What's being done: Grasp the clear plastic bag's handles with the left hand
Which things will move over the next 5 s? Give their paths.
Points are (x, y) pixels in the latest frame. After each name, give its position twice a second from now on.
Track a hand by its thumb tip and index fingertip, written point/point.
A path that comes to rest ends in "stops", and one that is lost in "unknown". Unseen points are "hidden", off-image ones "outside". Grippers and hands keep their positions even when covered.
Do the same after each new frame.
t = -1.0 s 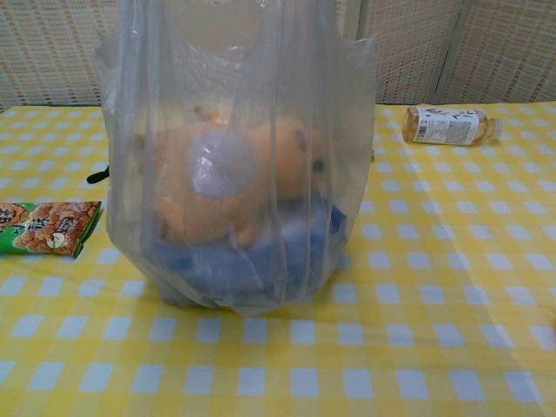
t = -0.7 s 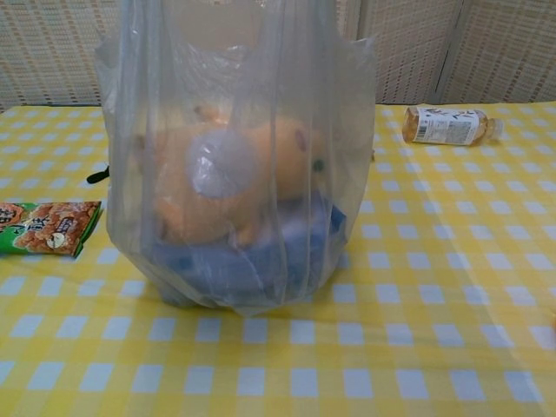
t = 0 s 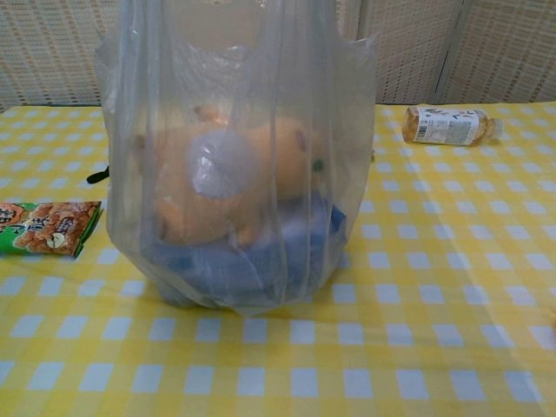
clear plastic bag with plush toy and blue pack: (236, 155) (236, 155) (236, 155) (237, 155) (239, 155) (238, 158) (238, 157) (238, 161) (240, 165) (243, 169) (246, 167)
left black robot hand: outside (9, 0)/(66, 0) (48, 0)/(113, 0) (88, 0)/(158, 0) (117, 0)/(188, 0) (146, 0)/(217, 0) (169, 0)/(242, 0) (192, 0)/(262, 0) (218, 0)/(290, 0) (252, 0)/(328, 0) (256, 0)/(328, 0)

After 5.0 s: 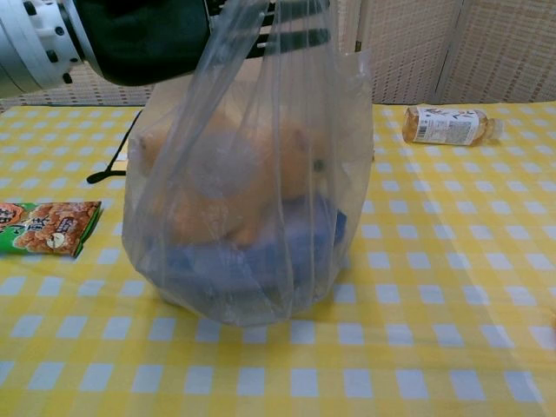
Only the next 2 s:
left black robot hand: (256, 0)/(328, 0) (261, 0)/(332, 0) (287, 0)/(365, 0) (291, 0)/(361, 0) (278, 0)/(321, 0)

